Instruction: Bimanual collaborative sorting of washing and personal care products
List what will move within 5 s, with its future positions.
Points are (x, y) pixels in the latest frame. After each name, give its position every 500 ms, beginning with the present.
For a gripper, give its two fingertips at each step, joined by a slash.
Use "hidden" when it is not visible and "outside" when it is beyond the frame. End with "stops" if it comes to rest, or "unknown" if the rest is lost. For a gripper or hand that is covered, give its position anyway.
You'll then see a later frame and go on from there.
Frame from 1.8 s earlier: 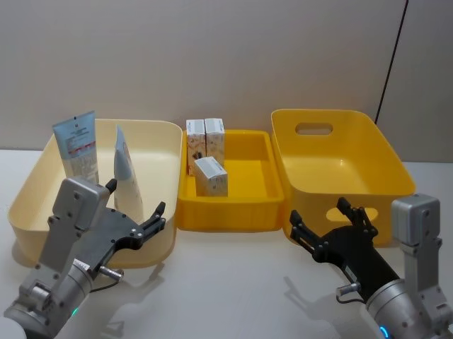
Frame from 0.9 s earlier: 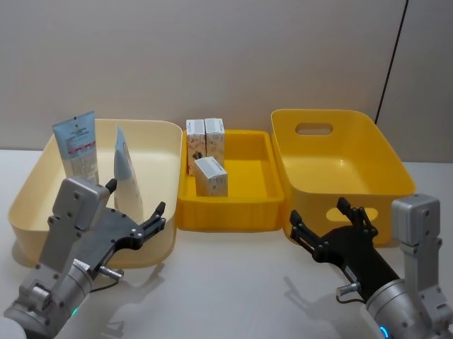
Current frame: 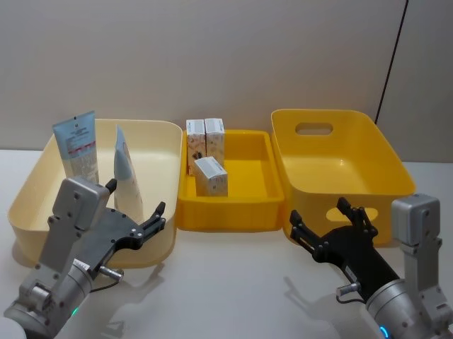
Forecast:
small white patterned carton: (211, 179) (211, 179) (211, 179) (211, 179) (211, 179) (211, 179) (211, 179) (213, 181) (214, 180) (249, 155) (292, 125)
robot's right gripper: (295, 215)/(341, 201) (271, 214)/(317, 196) (214, 193)/(256, 170) (199, 168)/(240, 147) (201, 170)/(241, 153) (193, 179)/(232, 165) (195, 188)/(233, 174) (196, 190)/(228, 177) (205, 187)/(220, 181) (217, 167)/(233, 161) (255, 127)/(273, 121)

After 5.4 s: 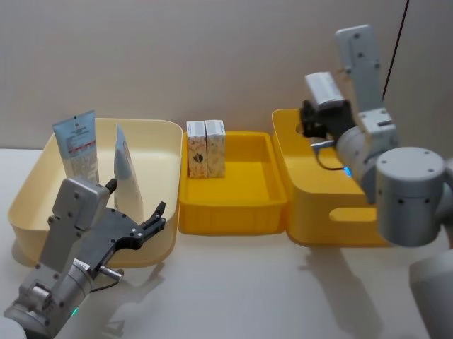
small white patterned carton: (327, 100) (352, 126) (355, 168) (355, 184) stops
robot's left gripper: (115, 177)/(161, 201) (115, 177)/(161, 201) (115, 177)/(161, 201) (112, 166)/(159, 190) (108, 147)/(154, 170) (94, 152)/(139, 173) (88, 155)/(132, 171) (96, 152)/(140, 167) stops
robot's right gripper: (313, 105)/(332, 100) (379, 107)/(416, 102) (416, 118)/outside (430, 121)/outside (434, 122)/outside stops

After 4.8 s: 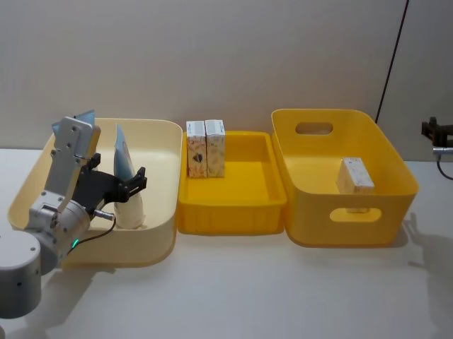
blue and white tube with red logo: (127, 179) (127, 179) (122, 178) (118, 177) (119, 173) (123, 166) (128, 158) (138, 132) (156, 80) (172, 46) (179, 42)
robot's left gripper: (98, 152)/(141, 166) (99, 152)/(140, 167) (107, 155)/(131, 164) (112, 158)/(125, 162) (113, 158)/(125, 162) (113, 158)/(125, 162) (115, 155)/(127, 159) (133, 120)/(145, 124) (149, 55)/(163, 59) (165, 21)/(178, 25) (174, 18)/(187, 22)
robot's right gripper: (435, 122)/outside (435, 122)/outside (435, 122)/outside (435, 122)/outside (435, 122)/outside (435, 122)/outside (435, 122)/outside (435, 122)/outside (433, 117)/outside (408, 103)/outside (379, 96)/(432, 84)

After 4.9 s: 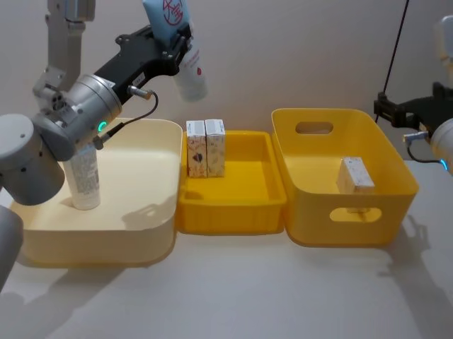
blue and white tube with red logo: (178, 41) (184, 48) (189, 56) (199, 57) (204, 57) (202, 61) (199, 67) (201, 67) (204, 66) (209, 67) (214, 67)
robot's left gripper: (172, 17)/(185, 22) (183, 28)/(195, 32) (186, 35)/(197, 39) (198, 33)/(209, 37) (205, 33)/(216, 38) (200, 39)/(211, 44) (197, 47)/(208, 51) (198, 47)/(209, 52) (203, 45)/(214, 50) (208, 46)/(219, 52) (215, 47)/(226, 52)
robot's right gripper: (383, 98)/(436, 86) (355, 88)/(407, 71) (315, 86)/(364, 61) (304, 96)/(351, 71) (272, 112)/(315, 85) (242, 115)/(284, 88) (239, 109)/(281, 84) (223, 117)/(264, 90) (215, 118)/(254, 90) (204, 117)/(243, 89) (197, 121)/(235, 92)

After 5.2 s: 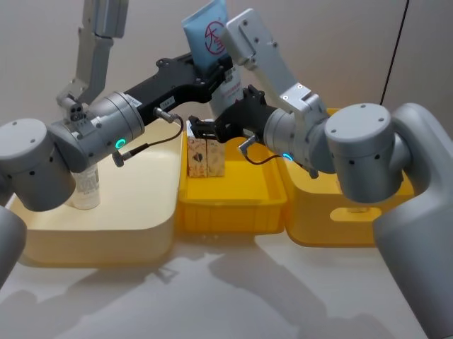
blue and white tube with red logo: (217, 66) (219, 68) (219, 68) (219, 68) (219, 68) (219, 68) (265, 66) (312, 64) (343, 67) (343, 78) (333, 114)
robot's left gripper: (217, 46)/(229, 52) (219, 47)/(231, 53) (220, 48)/(232, 53) (221, 48)/(232, 54) (221, 47)/(234, 53) (213, 42)/(244, 58) (208, 41)/(248, 61) stops
robot's right gripper: (195, 121)/(233, 92) (195, 117)/(226, 93) (197, 114)/(222, 95) (197, 114)/(222, 95) (196, 114)/(222, 95) (197, 114)/(222, 95) (224, 107)/(250, 88) (291, 103)/(318, 86) (326, 103)/(354, 89) (324, 121)/(351, 110) (317, 130)/(350, 117)

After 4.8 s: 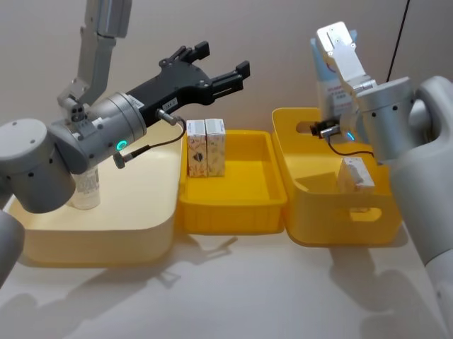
blue and white tube with red logo: (336, 85) (328, 157) (330, 161) (327, 172) stops
robot's right gripper: (321, 126)/(348, 116) (312, 132)/(352, 117) (312, 134)/(351, 118) (311, 134)/(351, 119) (311, 134)/(351, 119) (308, 123)/(349, 107) (338, 120)/(383, 103) (405, 138)/outside outside outside outside

